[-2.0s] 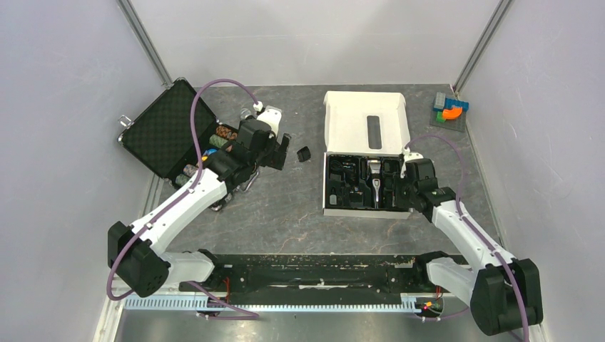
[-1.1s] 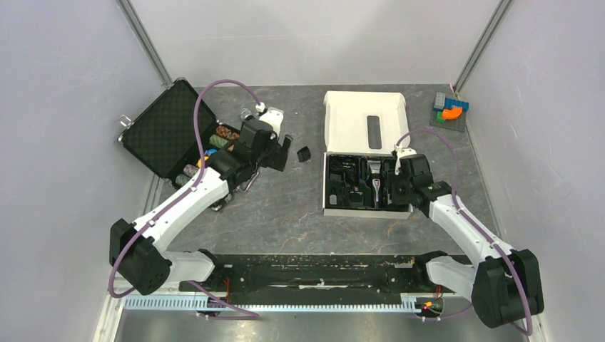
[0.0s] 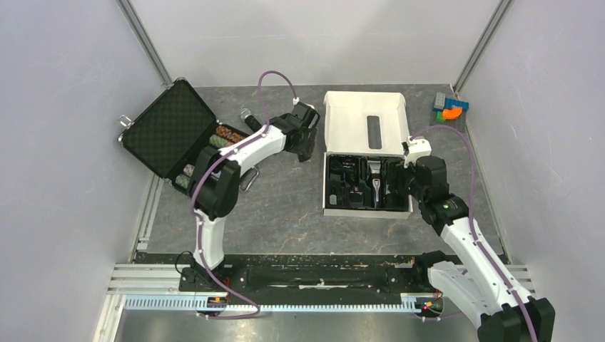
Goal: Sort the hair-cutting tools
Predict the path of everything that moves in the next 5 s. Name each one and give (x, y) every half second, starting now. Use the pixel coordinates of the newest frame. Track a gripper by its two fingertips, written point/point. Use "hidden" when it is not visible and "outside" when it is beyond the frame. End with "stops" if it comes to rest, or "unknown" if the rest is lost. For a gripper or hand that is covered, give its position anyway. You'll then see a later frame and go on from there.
small black comb guard: (303, 154) (303, 154) (303, 154) (303, 154) (302, 156) (305, 159) (316, 167) (320, 173) (322, 175) (330, 177) hidden
robot's left gripper: (287, 148)/(306, 152) (299, 151)/(312, 154) (300, 153)/(315, 155) (303, 155)/(312, 156) (303, 155)/(303, 155) (303, 153)/(303, 153) (312, 169)/(312, 169) (318, 173)/(318, 173) (320, 174)/(320, 174) (313, 172)/(323, 176) (259, 145)/(284, 150)
robot's right gripper: (385, 177)/(408, 173) (386, 178)/(410, 175) (386, 180)/(409, 176) (385, 180)/(409, 177) (378, 179)/(400, 175) (356, 177)/(372, 165) (329, 190)/(340, 170) (317, 187)/(330, 166) (316, 181)/(326, 165) (318, 180)/(327, 167) (344, 188)/(358, 183)

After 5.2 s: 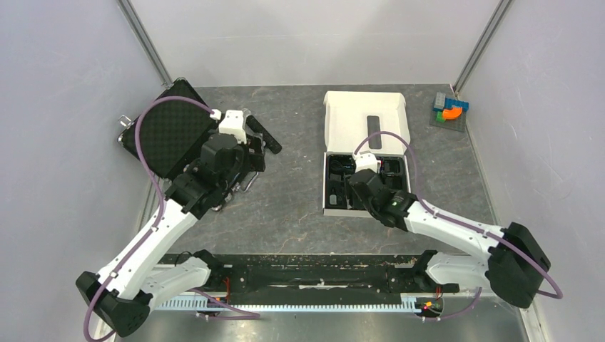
small black comb guard: hidden hidden hidden hidden hidden (349, 177) (349, 177) (349, 177) (346, 175) (334, 178) (321, 177)
white hair clipper box: (367, 154) (367, 154) (367, 154) (367, 154) (367, 154) (367, 154) (367, 154) (366, 154) (364, 153) (351, 155) (336, 154)
robot's left gripper: (235, 149)/(263, 151) (231, 152)/(259, 154) (232, 152)/(260, 154) (232, 153)/(260, 155) (232, 153)/(260, 155) (231, 153)/(259, 156) (231, 153)/(260, 156) (234, 154)/(262, 157) (236, 155)/(264, 159) (237, 156)/(264, 159) (242, 158)/(269, 162)
robot's right gripper: (349, 194)/(362, 191) (347, 198)/(366, 196) (350, 196)/(366, 194) (353, 190)/(359, 188) (350, 192)/(354, 191) (356, 183)/(361, 182) (361, 193)/(363, 193) (383, 169)/(404, 169) (408, 185)/(417, 187) (392, 180)/(392, 180) (378, 181)/(379, 181)

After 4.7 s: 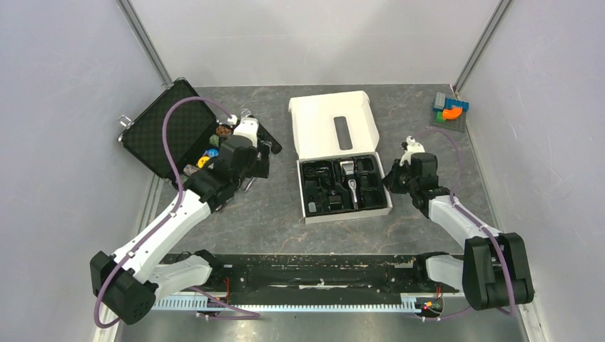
small black comb guard: (324, 181) (318, 174) (317, 169) (317, 169) (317, 169) (317, 169) (317, 173) (316, 179) (315, 184) (315, 190) (317, 170)
white hair clipper box: (339, 157) (334, 151) (333, 147) (333, 147) (333, 147) (334, 143) (334, 146) (333, 155) (332, 160) (332, 165) (333, 148)
robot's left gripper: (238, 156)/(265, 161) (244, 157)/(270, 162) (256, 147)/(283, 149) (275, 119)/(297, 114) (293, 129)/(309, 119) (301, 123)/(314, 112) (299, 117)/(311, 107) (293, 131)/(308, 125) (290, 143)/(309, 140) (293, 128)/(306, 127) (295, 105)/(308, 105)
robot's right gripper: (383, 180)/(383, 180) (376, 179)/(377, 179) (374, 159)/(385, 163) (374, 126)/(387, 133) (369, 118)/(378, 126) (366, 113)/(374, 120) (368, 106)/(377, 110) (361, 120)/(373, 122) (362, 137)/(375, 137) (365, 128)/(371, 128) (367, 106)/(373, 106)

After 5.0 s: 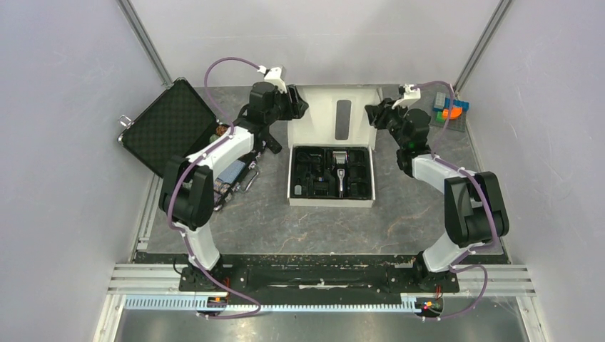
small black comb guard: (317, 168) (317, 168) (317, 168) (317, 168) (317, 168) (314, 170) (298, 178) hidden hidden hidden hidden
white hair clipper box: (333, 146) (332, 150) (332, 153) (332, 157) (332, 164) (329, 175) (313, 183) stops
robot's left gripper: (295, 105)/(308, 105) (287, 119)/(308, 120) (287, 130)/(308, 130) (289, 143)/(309, 142) (291, 159)/(311, 157) (286, 173)/(306, 171) (268, 195)/(287, 192) (255, 221)/(278, 215) (243, 221)/(265, 212) (243, 202)/(266, 192) (257, 195)/(278, 184)
robot's right gripper: (366, 106)/(373, 105) (360, 116)/(374, 113) (359, 131)/(373, 129) (359, 145)/(373, 144) (357, 156)/(371, 155) (360, 168)/(374, 166) (365, 189)/(381, 187) (362, 196)/(379, 193) (370, 187)/(389, 185) (372, 177)/(392, 174) (356, 183)/(372, 178)

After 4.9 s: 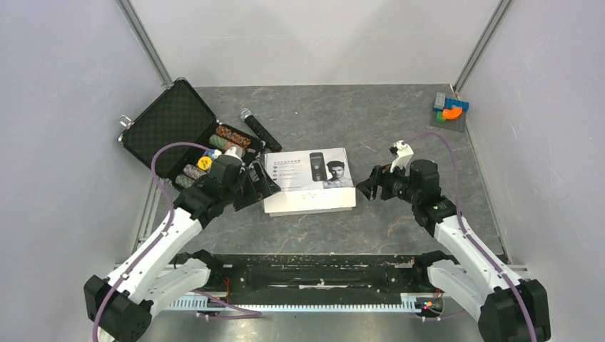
white hair clipper box: (309, 181) (308, 181) (310, 181) (318, 180) (323, 175) stops
robot's left gripper: (256, 199)/(279, 188) (261, 197)/(280, 184) (264, 194)/(283, 181) (276, 193)/(292, 177) (279, 175)/(295, 162) (281, 187)/(299, 179) (281, 192)/(300, 184) (278, 193)/(298, 185) (281, 196)/(301, 189) stops
robot's right gripper: (357, 185)/(372, 180) (370, 174)/(388, 173) (361, 174)/(375, 178) (356, 170)/(367, 176) (361, 164)/(375, 165) (359, 189)/(370, 187) stops

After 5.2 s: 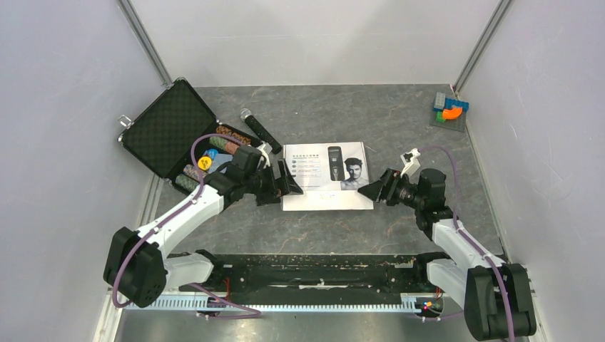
robot's right gripper: (358, 189)/(369, 191) (358, 190)/(369, 191) (358, 190)/(368, 191) (358, 190)/(368, 191) (358, 190)/(368, 191) (358, 189)/(367, 192) (358, 188)/(367, 191) (358, 188)/(366, 192) (359, 192)/(368, 195) (359, 200)/(370, 203) (358, 200)/(368, 202)

